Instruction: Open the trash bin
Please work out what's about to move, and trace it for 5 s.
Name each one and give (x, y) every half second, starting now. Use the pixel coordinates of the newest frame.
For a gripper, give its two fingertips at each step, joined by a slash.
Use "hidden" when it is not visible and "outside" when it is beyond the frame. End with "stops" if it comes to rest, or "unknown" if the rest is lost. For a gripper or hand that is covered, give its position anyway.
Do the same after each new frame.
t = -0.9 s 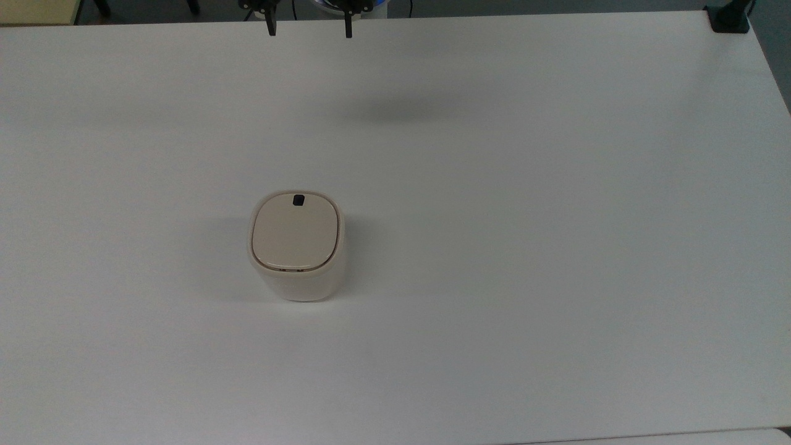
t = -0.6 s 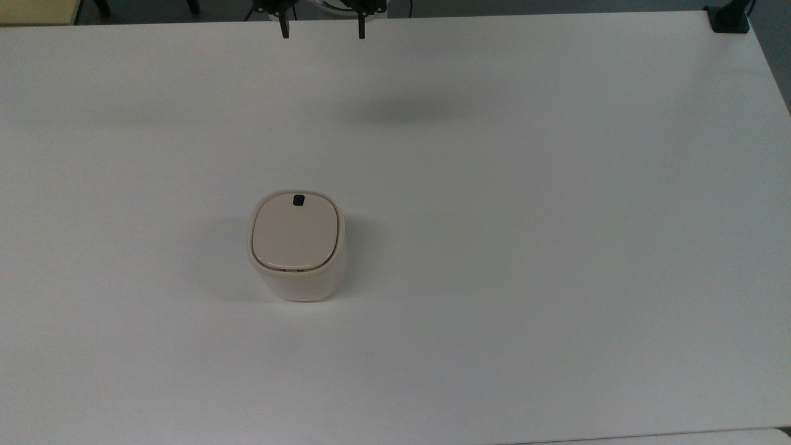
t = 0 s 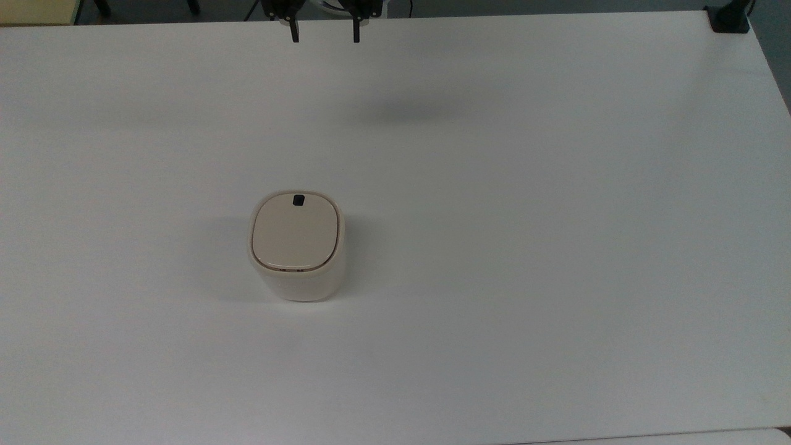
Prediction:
gripper: (299, 39)/(355, 39) (327, 44)/(327, 44) (319, 62)/(320, 62) (315, 139)/(315, 139) (316, 181)/(316, 181) (306, 206)/(307, 206) (301, 210)/(301, 210) (295, 193)/(296, 193) (290, 104)/(291, 104) (302, 67)/(303, 67) (304, 59)/(327, 60)

